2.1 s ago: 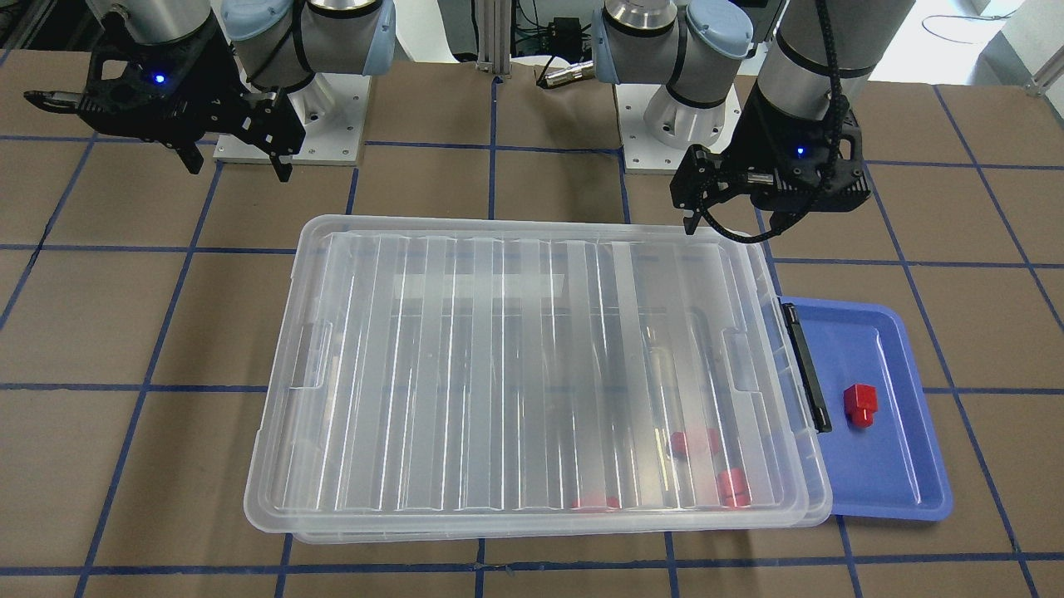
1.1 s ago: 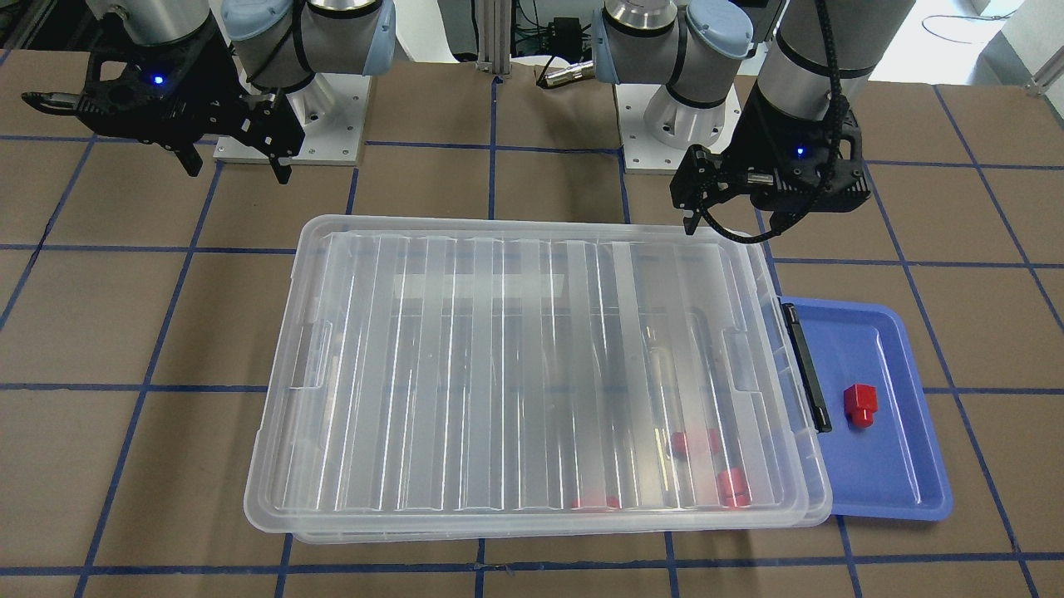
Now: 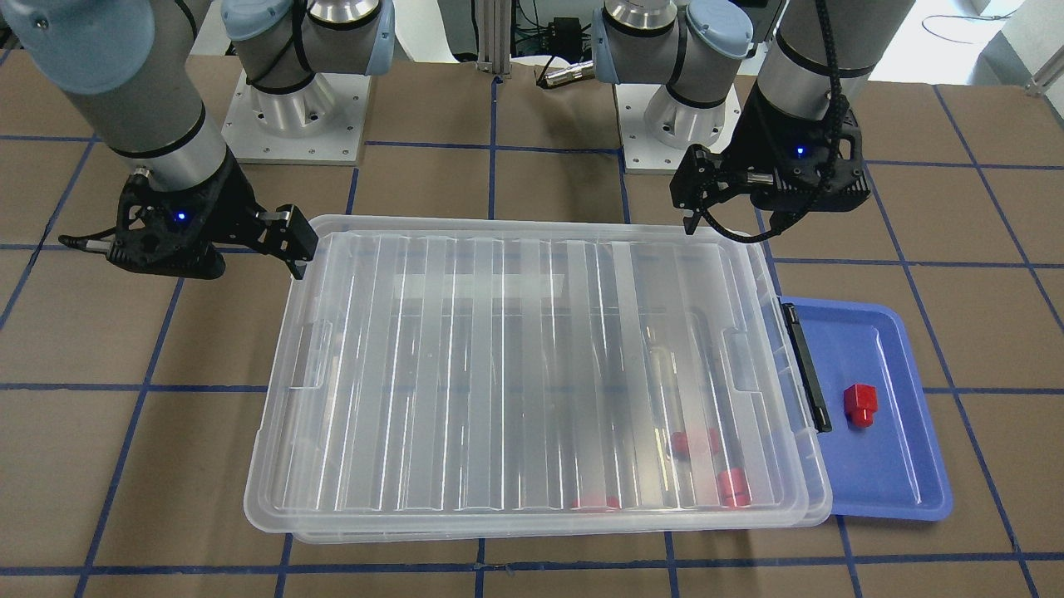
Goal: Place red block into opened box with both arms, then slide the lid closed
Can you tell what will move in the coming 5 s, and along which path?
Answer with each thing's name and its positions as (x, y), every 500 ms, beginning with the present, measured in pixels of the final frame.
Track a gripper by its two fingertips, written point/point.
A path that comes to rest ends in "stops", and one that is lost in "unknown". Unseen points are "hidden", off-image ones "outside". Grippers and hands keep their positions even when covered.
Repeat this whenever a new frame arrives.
clear plastic lid: (534, 369) (534, 369) (534, 369) (534, 369) (534, 369) (517, 370) (498, 372) (471, 373) (439, 373) (411, 373) (399, 372)
robot's right gripper: (299, 271)/(222, 264) (310, 319)/(237, 313) (308, 330)/(236, 324) (304, 338)/(232, 331) (298, 346)/(226, 338) (274, 351)/(203, 340) (263, 352)/(191, 340) (236, 353)/(164, 340) (203, 353)/(129, 342) (172, 351)/(97, 341) (164, 350)/(88, 340)

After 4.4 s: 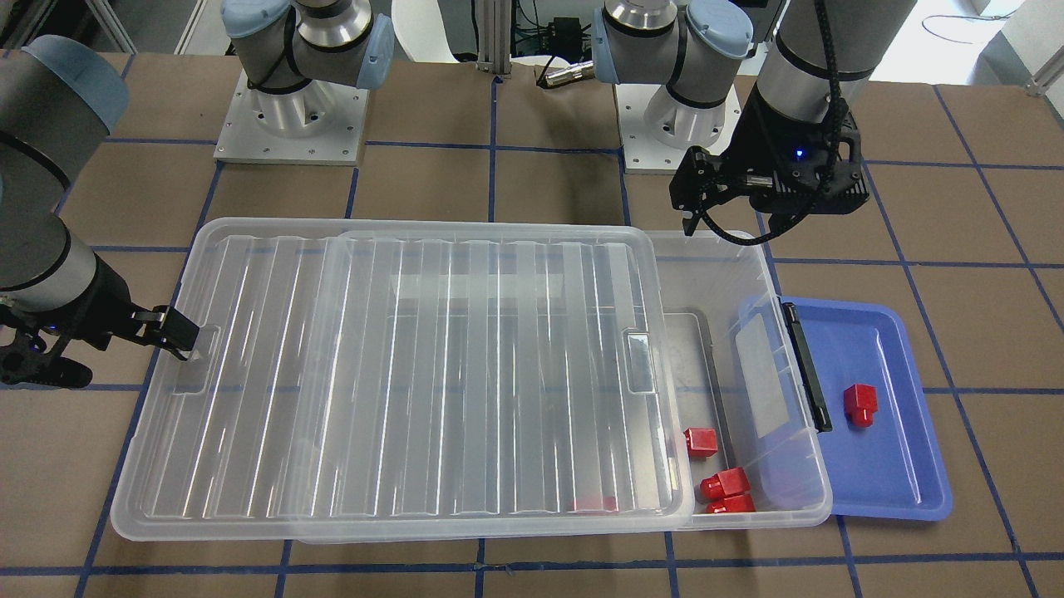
clear plastic lid: (414, 374) (401, 373) (389, 371) (378, 370) (372, 370) (365, 370) stops
robot's left gripper: (769, 231)/(690, 231) (768, 232)/(690, 231) (768, 231)/(690, 231) (768, 231)/(690, 230) (768, 232)/(689, 231) (768, 231)/(690, 231) (769, 231)/(691, 231) (785, 236)/(707, 234) (872, 272)/(798, 262) (919, 340)/(853, 320) (924, 383)/(862, 361)
robot's right gripper: (177, 351)/(102, 341) (166, 350)/(90, 341) (158, 349)/(81, 339) (145, 346)/(66, 338) (138, 345)/(59, 337) (125, 342)/(45, 333) (99, 294)/(10, 285) (90, 223)/outside (99, 220)/(5, 210) stops

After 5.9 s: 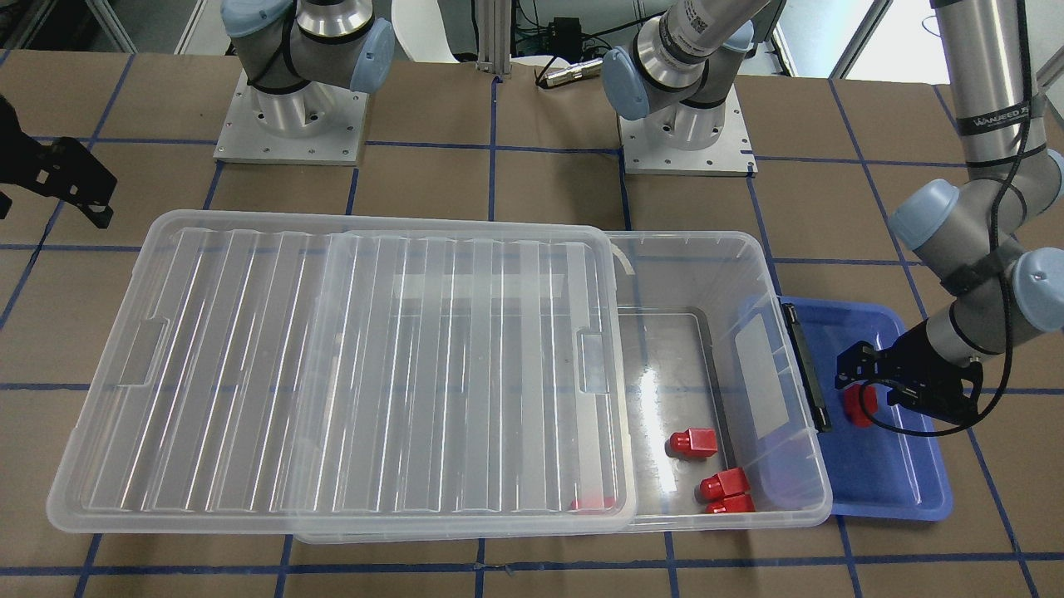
red block: (859, 404) (881, 398) (898, 389) (864, 343) (762, 326) (717, 338) (691, 348) (678, 352) (668, 355) stops
robot's left gripper: (887, 399)/(836, 383) (872, 399)/(852, 393) (910, 383)/(887, 376) (879, 337)/(852, 331) (769, 316)/(743, 312) (721, 330)/(698, 327) (695, 334)/(674, 332) (683, 343)/(662, 341) (677, 345)/(657, 343) (679, 347)/(656, 345) (709, 344)/(651, 340)
robot's right gripper: (103, 220)/(9, 210) (104, 221)/(10, 210) (105, 221)/(12, 211) (107, 225)/(14, 215) (104, 226)/(11, 215) (114, 233)/(24, 223) (115, 234)/(25, 224) (115, 234)/(26, 223) (113, 233)/(24, 223) (117, 246)/(29, 237) (110, 293)/(22, 286)

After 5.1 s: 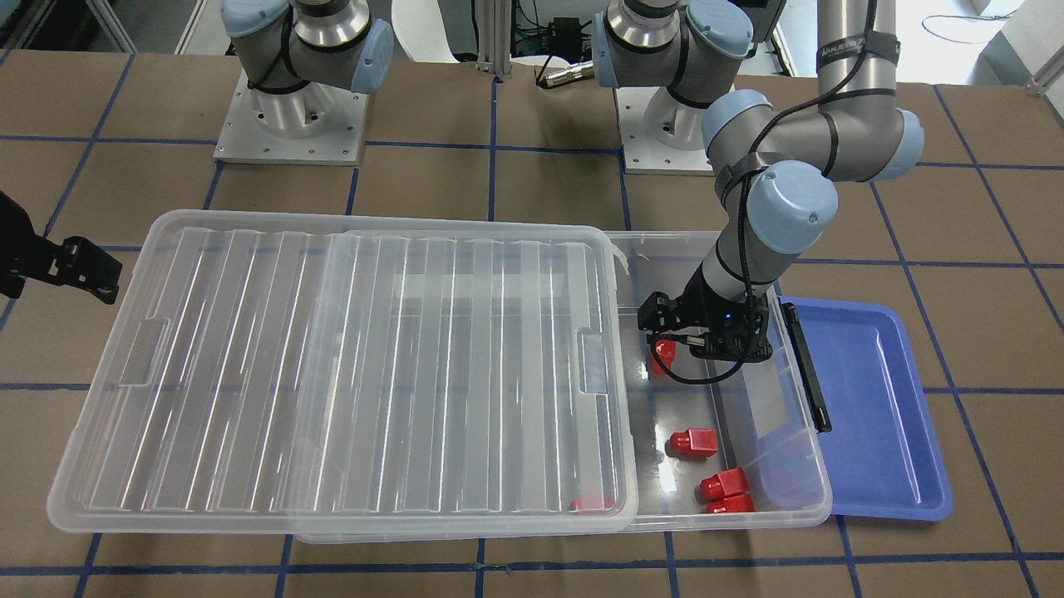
clear plastic lid: (361, 370) (361, 370) (361, 370) (364, 370) (368, 370) (380, 371) (410, 371) (441, 372) (483, 372) (501, 371) (519, 371)
robot's left gripper: (713, 340)/(653, 336) (744, 287)/(676, 281) (766, 244)/(692, 237) (770, 238)/(695, 232) (782, 238)/(705, 233) stops
robot's right gripper: (106, 297)/(19, 290) (97, 318)/(11, 313) (93, 328)/(10, 324) (102, 331)/(23, 326) (112, 332)/(35, 327) (131, 333)/(53, 331) (163, 337)/(85, 338) (190, 338)/(113, 341) (231, 340)/(155, 343) (258, 339)/(182, 343) (270, 338)/(194, 343)

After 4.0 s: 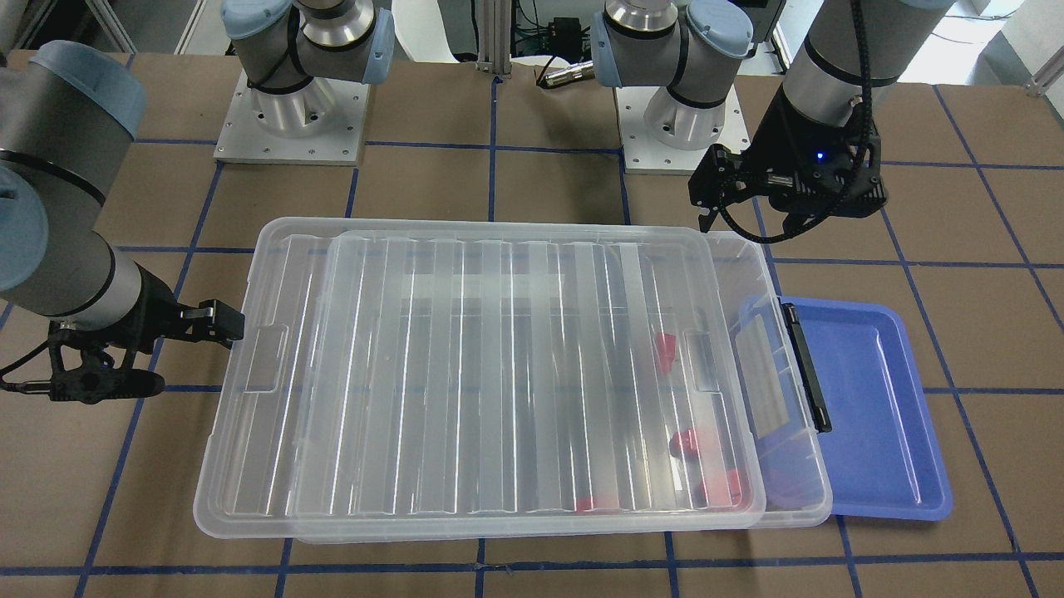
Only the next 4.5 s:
clear plastic lid: (482, 372) (500, 371) (518, 371) (527, 370) stops
robot's right gripper: (230, 340)/(153, 343) (258, 339)/(181, 343) (270, 338)/(194, 343) (272, 337)/(196, 343) (250, 327)/(166, 331) (274, 238)/(185, 235) (289, 205)/(199, 201) (275, 199)/(189, 195) (269, 191)/(183, 183) (255, 187)/(168, 174)

